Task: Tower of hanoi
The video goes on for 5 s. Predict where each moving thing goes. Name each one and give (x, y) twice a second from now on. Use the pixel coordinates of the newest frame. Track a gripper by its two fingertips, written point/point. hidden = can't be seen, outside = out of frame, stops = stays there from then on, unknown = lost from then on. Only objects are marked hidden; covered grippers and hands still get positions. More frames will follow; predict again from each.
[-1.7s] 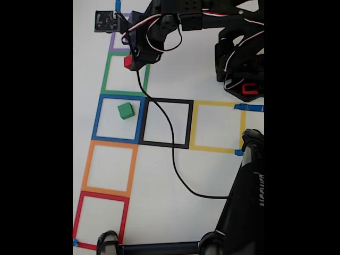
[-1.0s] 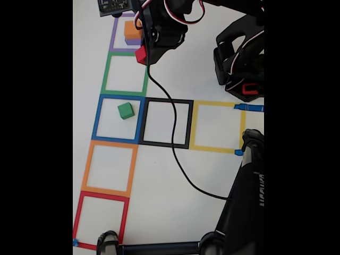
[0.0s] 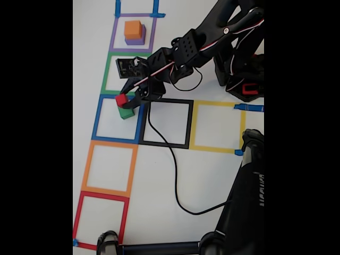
black robot gripper: (122, 107)/(121, 94) (122, 109)/(120, 96) (121, 111)/(120, 98) (122, 111)/(121, 99) (123, 113)/(120, 99) (116, 112)/(113, 96) (113, 87)/(111, 76) (132, 35)/(132, 28) (141, 7)/(144, 0) (132, 17)/(140, 1) (123, 27)/(136, 2)

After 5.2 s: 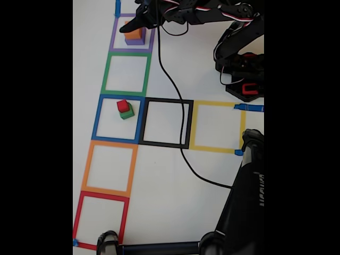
orange cube: (133, 30) (133, 30) (133, 30) (133, 30) (133, 30) (133, 30) (132, 30) (131, 30) (128, 30) (124, 31) (124, 27)
black robot gripper: (120, 31)/(135, 2) (121, 33)/(137, 3) (122, 36)/(138, 4) (123, 41)/(138, 10) (123, 45)/(137, 15) (124, 43)/(136, 17) (125, 40)/(135, 20) (126, 38)/(134, 21) (124, 39)/(132, 22) (120, 39)/(127, 21) (122, 38)/(128, 15)

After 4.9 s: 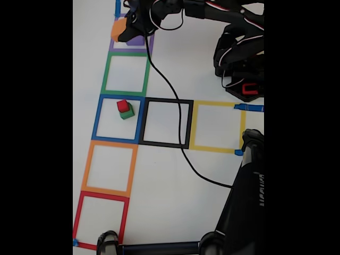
orange cube: (121, 30) (134, 17) (131, 41) (131, 61) (134, 67) (132, 69) stops
black robot gripper: (118, 40)/(125, 18) (134, 30)/(138, 3) (131, 52)/(134, 29) (130, 71)/(133, 50) (132, 76)/(135, 57) (129, 78)/(132, 59) (128, 83)/(130, 59) (131, 72)/(133, 54) (135, 57)/(136, 47) (147, 46)/(147, 36) (149, 60)/(146, 45)

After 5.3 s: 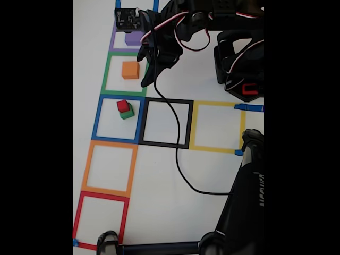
small red cube: (123, 106) (123, 106) (123, 106) (123, 106) (123, 106) (123, 106) (123, 106) (123, 106) (123, 105) (121, 104) (120, 91)
black robot gripper: (142, 86)/(138, 61) (135, 106)/(128, 73) (132, 110)/(124, 79) (128, 115)/(121, 84) (125, 119)/(118, 90) (125, 122)/(118, 95) (122, 120)/(117, 98) (120, 115)/(117, 99) (120, 112)/(117, 99) (118, 111)/(116, 98) (118, 99)/(117, 85)

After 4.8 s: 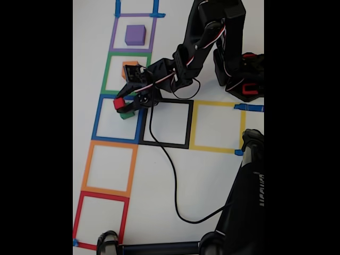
small red cube: (120, 104) (121, 72) (126, 8) (142, 2) (142, 17) (133, 26) (132, 29) (134, 30) (134, 30) (134, 30) hidden
black robot gripper: (117, 111)/(115, 98) (120, 80)/(119, 66) (125, 19)/(127, 3) (140, 9)/(143, 1) (139, 23)/(143, 12) (130, 33)/(135, 21) (129, 35)/(134, 23) (127, 38)/(134, 23) (122, 37)/(131, 19) (127, 28)/(131, 14) (132, 37)/(131, 24)

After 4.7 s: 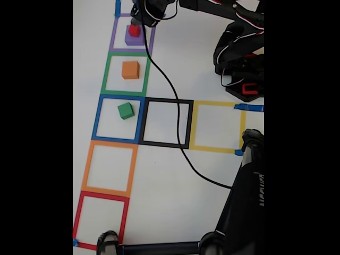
black robot gripper: (132, 22)/(132, 13) (131, 46)/(130, 32) (130, 70)/(128, 51) (130, 94)/(125, 69) (134, 117)/(122, 83) (139, 120)/(128, 87) (133, 127)/(121, 95) (129, 128)/(119, 96) (132, 130)/(123, 100) (130, 125)/(123, 103) (128, 121)/(124, 103)

